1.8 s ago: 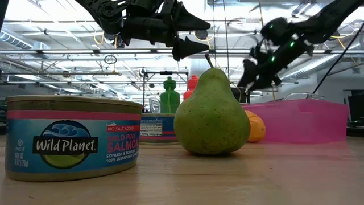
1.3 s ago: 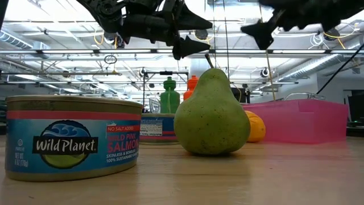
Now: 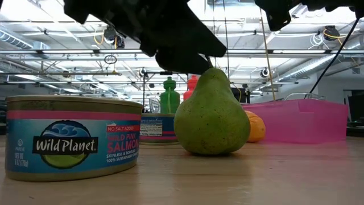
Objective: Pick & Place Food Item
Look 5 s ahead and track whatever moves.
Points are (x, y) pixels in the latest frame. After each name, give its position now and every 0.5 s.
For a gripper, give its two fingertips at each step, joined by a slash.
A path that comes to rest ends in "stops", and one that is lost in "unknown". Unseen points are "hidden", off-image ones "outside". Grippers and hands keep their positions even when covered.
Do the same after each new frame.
green pear: (212, 114) (213, 114) (224, 113) (221, 66) (218, 18) (218, 7) (219, 16) stops
robot's left gripper: (215, 71)/(222, 50) (218, 96)/(222, 81) (233, 100)/(233, 92) (237, 64)/(235, 56) outside outside outside outside outside outside outside
robot's right gripper: outside/(253, 5) outside/(254, 10) outside/(254, 9) outside/(254, 11) (245, 3)/(226, 30) (205, 15)/(194, 35) (208, 24)/(198, 43) stops

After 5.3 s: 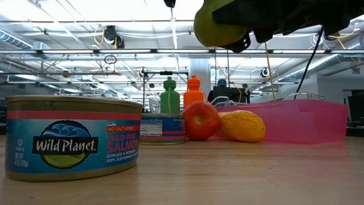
green pear: (221, 16) (220, 8) (222, 11) (221, 26) (217, 37) (214, 41) (214, 42) (253, 76) (273, 99) hidden hidden
robot's left gripper: outside outside outside outside (216, 10)/(216, 10) (215, 14)/(215, 14) (211, 11)/(211, 10) (197, 3)/(197, 0) (197, 9)/(198, 6) stops
robot's right gripper: (207, 29)/(199, 47) (212, 44)/(204, 52) (246, 24)/(241, 33) (248, 22)/(249, 27) (226, 17)/(228, 29) (207, 35)/(209, 46) (209, 46)/(211, 53) (239, 70)/(248, 70) (264, 100)/(276, 98) (263, 107)/(275, 104) (265, 110)/(277, 107)

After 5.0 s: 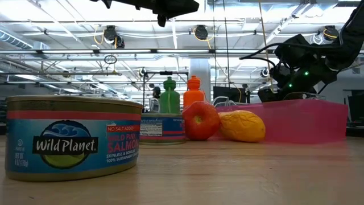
robot's left gripper: (197, 9)/(198, 7) (197, 9)/(198, 7) (198, 8)/(198, 5) (195, 2)/outside (182, 41)/(182, 38) (162, 82)/(162, 80) (164, 79)/(164, 77) (137, 105)/(140, 101) (120, 111)/(123, 111) (92, 118)/(97, 121) (74, 130)/(80, 133)
robot's right gripper: (265, 110)/(277, 107) (262, 109)/(278, 105) (257, 90)/(271, 87) (245, 42)/(249, 48) (248, 32)/(248, 39) (248, 30)/(248, 37) (248, 30)/(248, 37) (248, 30)/(248, 37) (248, 30)/(248, 38) (247, 33)/(248, 41) (247, 33)/(248, 41)

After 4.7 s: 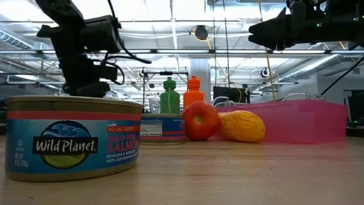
robot's left gripper: (83, 124)/(88, 128) (76, 132)/(80, 134) (95, 134)/(96, 134) (102, 131)/(103, 130) (80, 146)/(88, 143) (94, 141)/(98, 139) (82, 141)/(90, 140) (83, 134)/(83, 130) (101, 122)/(101, 121) (113, 115)/(114, 113) (127, 107)/(128, 106)

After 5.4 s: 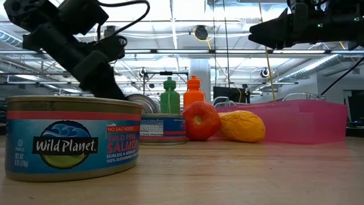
silver pull-tab can: (139, 114) (139, 110) (140, 107) (162, 41) (196, 29) (193, 39) (195, 34) (202, 39) (217, 58) (231, 76) (234, 91)
robot's left gripper: (130, 108)/(131, 106) (134, 107)/(133, 104) (134, 107)/(134, 105) (157, 39)/(157, 33) (188, 27)/(188, 22) (188, 33)/(188, 30) (189, 28)/(189, 24) (188, 29)/(189, 25) (187, 35)/(189, 30) (175, 46)/(186, 40) (177, 46)/(185, 40)
robot's right gripper: (248, 34)/(248, 40) (249, 32)/(247, 39) (249, 31)/(247, 38) (243, 22)/(238, 36) (213, 29)/(208, 45) (210, 27)/(203, 43) (210, 29)/(204, 44) (195, 39)/(192, 51) (200, 42)/(199, 47) (226, 61)/(228, 66) (237, 99)/(239, 104)

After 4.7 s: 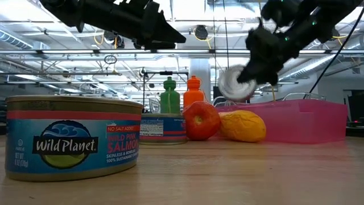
silver pull-tab can: (237, 84) (232, 95) (231, 103) (234, 105) (232, 107) (230, 107) (228, 107) (227, 108) hidden hidden hidden
robot's right gripper: (235, 85)/(238, 90) (232, 100)/(235, 105) (226, 101)/(230, 108) (226, 104)/(231, 105) (223, 100)/(227, 104) (223, 95)/(225, 102) (224, 107)/(227, 117) (221, 101)/(224, 111) (221, 99)/(224, 105) (231, 114)/(234, 114) (241, 123)/(245, 123)

